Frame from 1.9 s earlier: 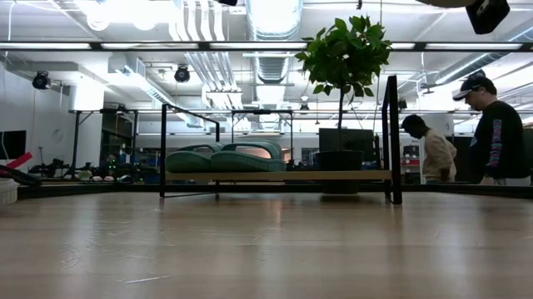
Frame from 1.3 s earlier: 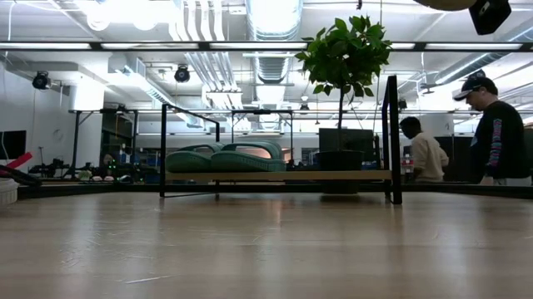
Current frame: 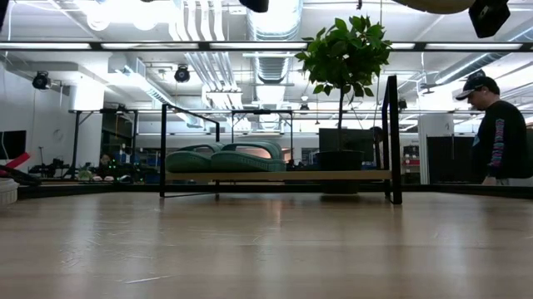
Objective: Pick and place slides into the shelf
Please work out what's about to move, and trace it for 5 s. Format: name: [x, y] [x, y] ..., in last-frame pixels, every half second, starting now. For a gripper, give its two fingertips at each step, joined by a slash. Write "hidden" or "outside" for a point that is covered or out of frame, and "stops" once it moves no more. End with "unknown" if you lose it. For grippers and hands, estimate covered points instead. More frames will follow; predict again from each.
beige slide sandal: [433, 0] [433, 0] [431, 0] hidden hidden hidden hidden [354, 4] [329, 2] [331, 12] [331, 18]
robot's left gripper: outside outside outside outside outside outside outside [322, 3]/[323, 6] outside [304, 17]/[304, 16] [292, 24]/[292, 24]

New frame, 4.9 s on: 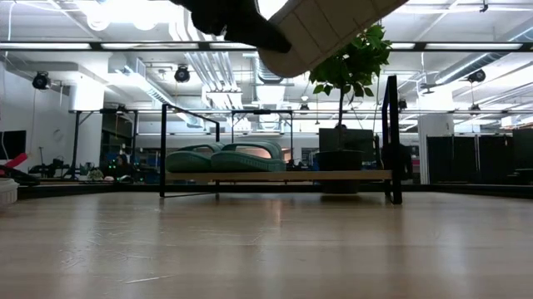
beige slide sandal: [331, 18] [330, 17] [326, 17] [323, 18] [324, 18] [325, 18] [328, 20] [338, 20] [356, 12] [366, 7] hidden
robot's left gripper: [293, 27]/[293, 27] [287, 22]/[287, 23] [276, 21]/[276, 22] [279, 24]/[279, 24] [278, 28]/[278, 28] [279, 26]/[279, 26] [279, 26]/[279, 27] [251, 17]/[249, 17] outside outside outside

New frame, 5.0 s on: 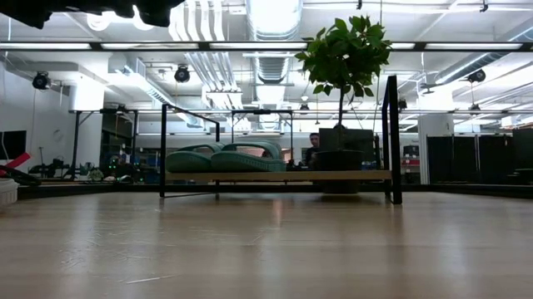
beige slide sandal: hidden [441, 0] [387, 2] [377, 4] [367, 6] [368, 6] [372, 5] [372, 5] [371, 5] [371, 5] [351, 7]
robot's right gripper: outside outside outside outside [439, 1]/[437, 0] [440, 2]/[438, 1] outside outside outside outside outside

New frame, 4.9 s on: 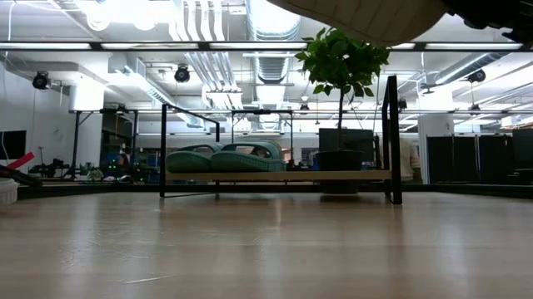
beige slide sandal: [360, 4] [318, 18] [307, 46] [317, 83] [327, 120] [328, 131] [329, 141] [333, 149] [331, 153] stops
robot's left gripper: outside outside [282, 19]/[284, 21] [301, 63]/[303, 65] [317, 92]/[318, 95] [310, 104]/[311, 107] [314, 100]/[320, 113] [327, 111]/[338, 133] [330, 99]/[342, 117] [315, 104]/[320, 123] [313, 116]/[318, 133]

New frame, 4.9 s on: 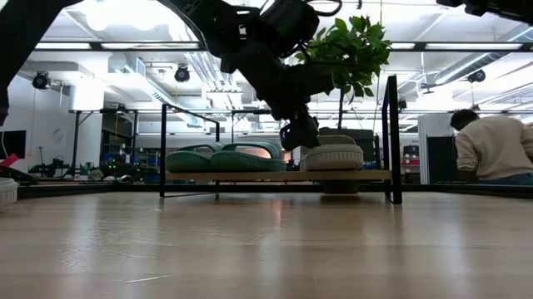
beige slide sandal: [331, 154] [324, 154] [317, 154] [311, 152] [308, 154] [305, 155] [303, 153] [306, 150] [306, 149] [306, 152] [303, 155]
robot's left gripper: [313, 115]/[318, 131] [311, 121]/[315, 133] [312, 128]/[312, 128] [302, 122]/[302, 122] [300, 126]/[300, 126] [291, 132]/[291, 132] [290, 124]/[290, 124] [290, 124]/[290, 124] [296, 121]/[296, 121] [292, 125]/[292, 125] [292, 125]/[294, 128]

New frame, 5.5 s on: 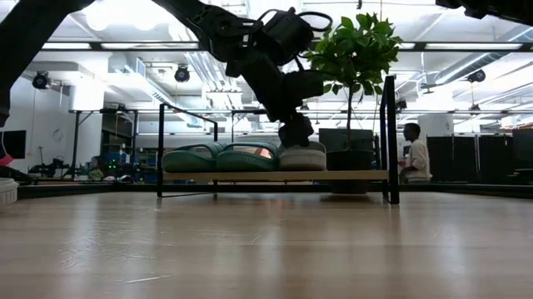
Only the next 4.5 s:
robot's left gripper: [301, 120]/[307, 132] [294, 69]/[300, 73] [231, 22]/[229, 4] [187, 14]/outside [117, 19]/outside [32, 82]/[8, 65] outside outside outside outside

